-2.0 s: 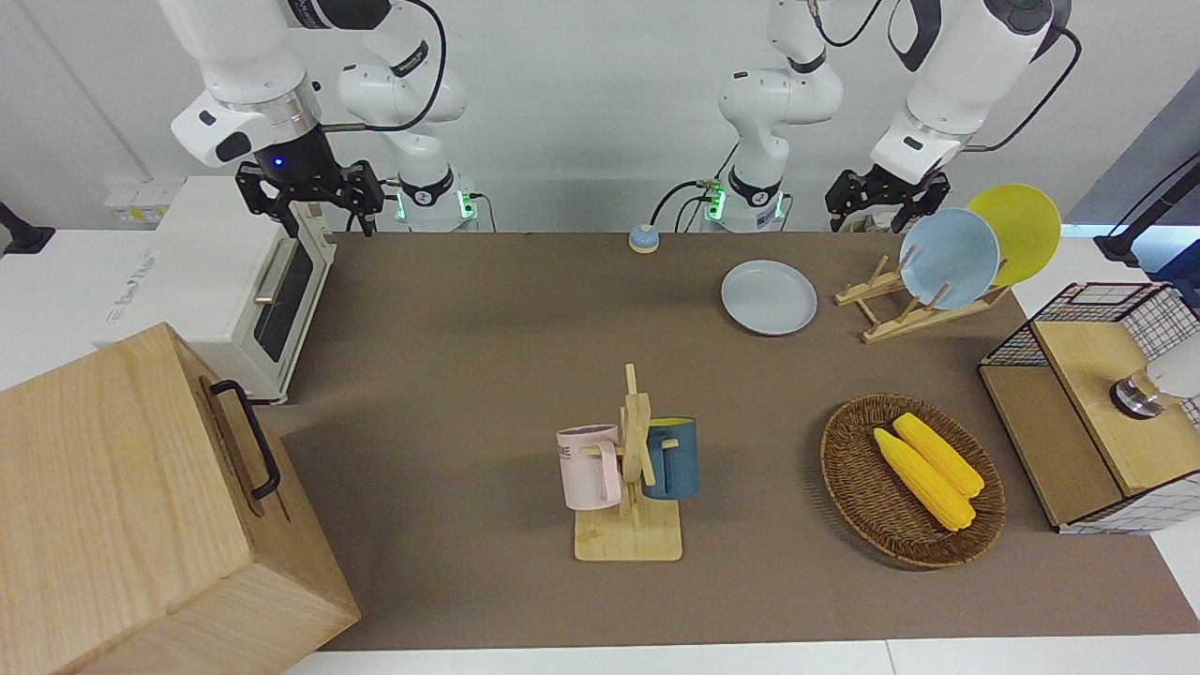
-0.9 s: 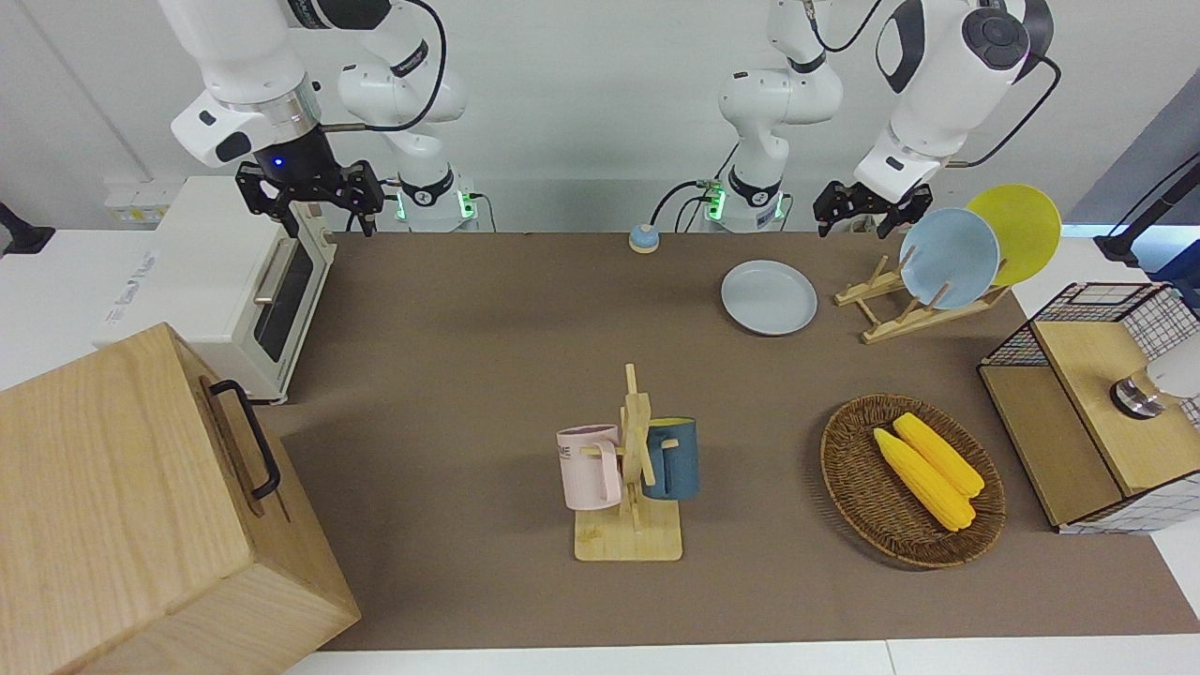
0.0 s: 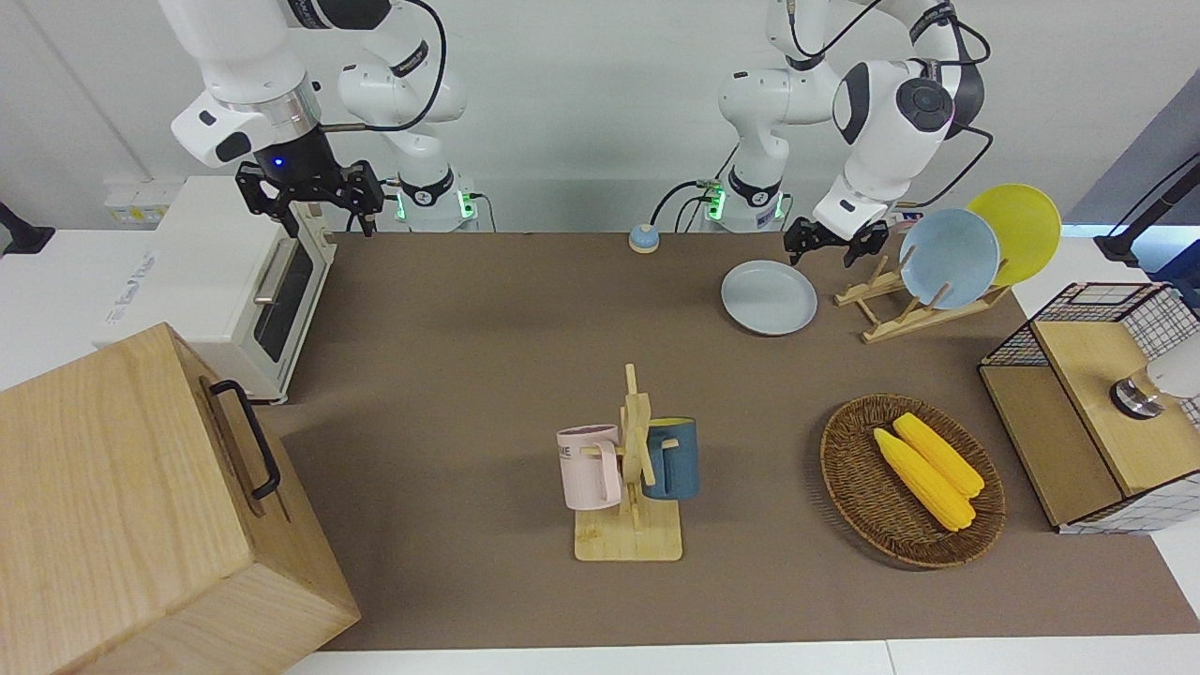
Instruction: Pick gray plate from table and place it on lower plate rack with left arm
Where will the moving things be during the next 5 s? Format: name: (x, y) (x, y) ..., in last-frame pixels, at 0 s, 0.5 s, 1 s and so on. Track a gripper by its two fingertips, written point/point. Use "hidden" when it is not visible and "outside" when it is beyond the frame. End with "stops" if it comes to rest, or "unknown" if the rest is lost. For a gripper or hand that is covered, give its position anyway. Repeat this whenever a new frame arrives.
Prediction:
robot's left gripper: (787, 271)/(835, 273) (782, 277)/(830, 280) (774, 293)/(820, 298) (773, 301)/(820, 310) (778, 310)/(824, 321) (783, 317)/(829, 329) (780, 324)/(824, 337) (789, 330)/(813, 337) (797, 332)/(803, 334) stops

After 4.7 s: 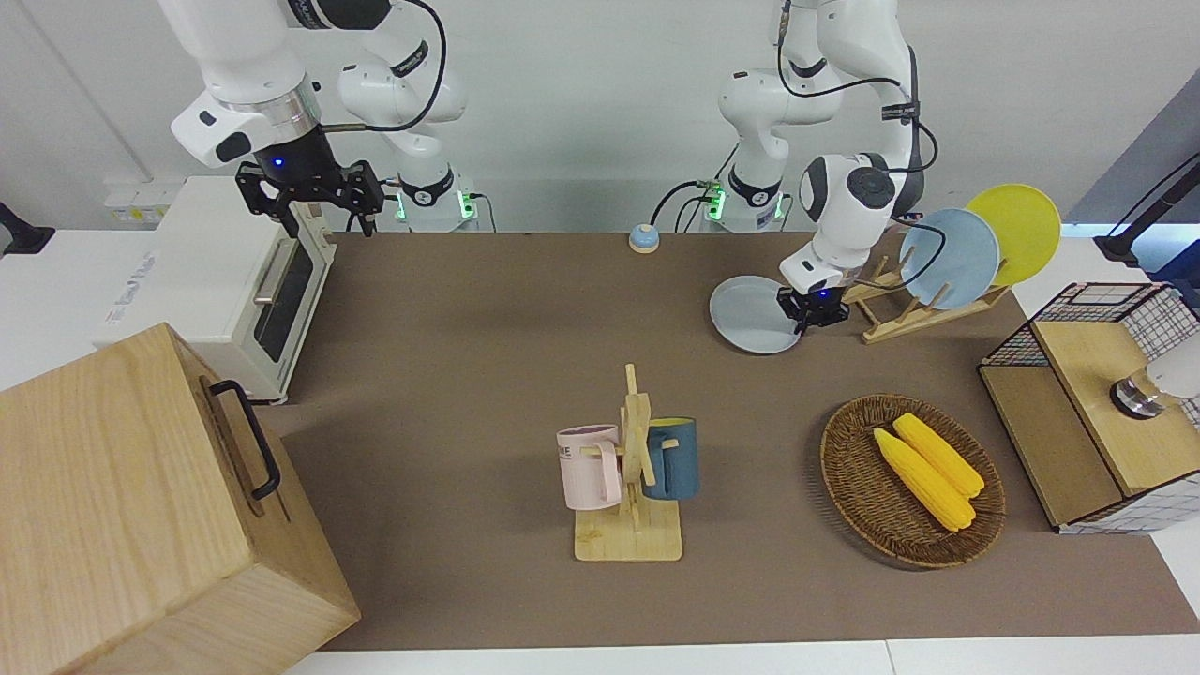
gray plate: (756, 315) (763, 311) (769, 303) (775, 293) (793, 266) (820, 252) (850, 240) (878, 229) (887, 240) (896, 251) (903, 261)
robot's left gripper: (799, 331)/(800, 331) (809, 322)/(809, 322) (820, 310)/(820, 310) (824, 297)/(825, 297) (844, 270)/(845, 270) (880, 244)/(881, 244) (901, 227)/(902, 227) (932, 205)/(933, 205) (949, 202)/(950, 202) (949, 214)/(949, 214) (940, 221)/(941, 220)

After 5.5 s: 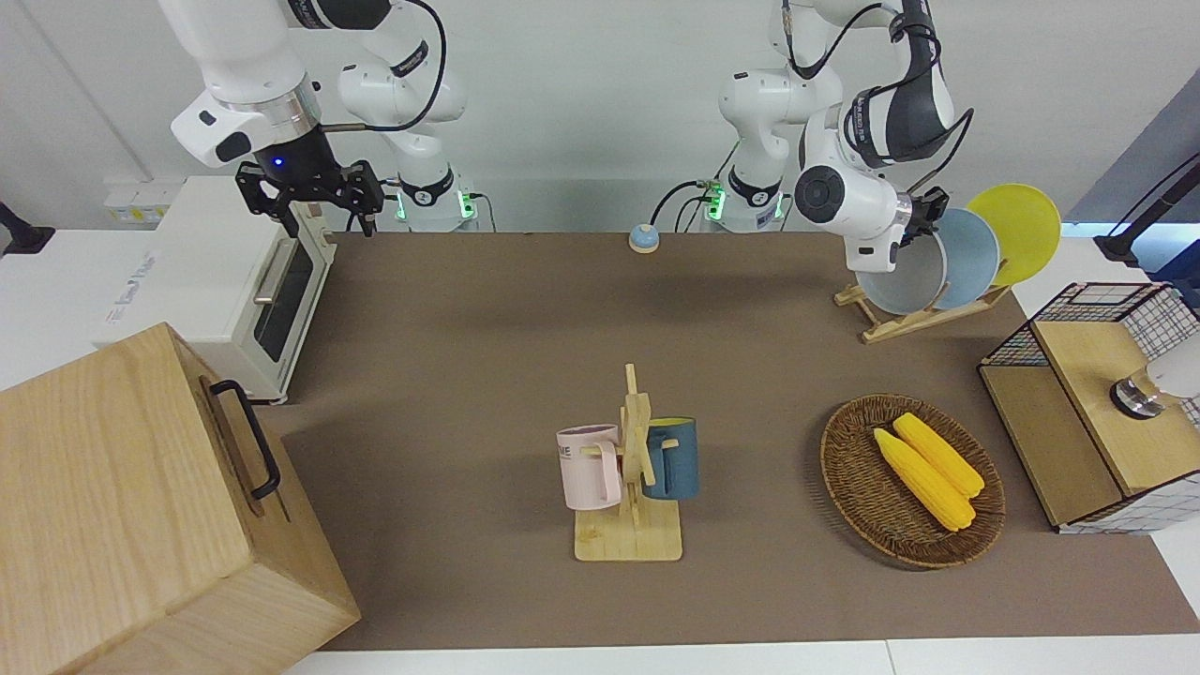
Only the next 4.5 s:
robot's left gripper: (932, 228)/(933, 227) (929, 231)/(929, 230) (916, 243)/(917, 243) (911, 250)/(922, 239) (891, 264)/(929, 228) (881, 259)/(923, 221) (839, 252)/(886, 217) (801, 232)/(857, 215) (802, 240)/(862, 239) (820, 246)/(879, 243)

